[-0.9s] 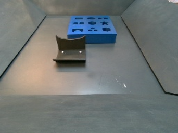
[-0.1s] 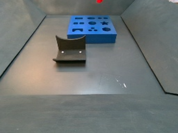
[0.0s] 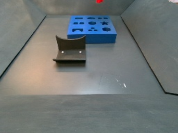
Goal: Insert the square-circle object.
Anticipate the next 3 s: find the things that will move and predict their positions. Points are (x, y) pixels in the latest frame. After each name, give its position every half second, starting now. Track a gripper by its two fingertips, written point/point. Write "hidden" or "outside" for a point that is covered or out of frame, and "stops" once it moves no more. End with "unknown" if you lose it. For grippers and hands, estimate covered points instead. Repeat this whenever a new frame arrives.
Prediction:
red square-circle peg: (100, 1) (102, 1) (105, 2) (106, 6) (106, 8) (104, 10) (103, 13)
robot gripper: outside outside outside (107, 6)/(107, 5) (107, 7)/(106, 5) (105, 9)/(104, 7) (103, 13)/(103, 11)

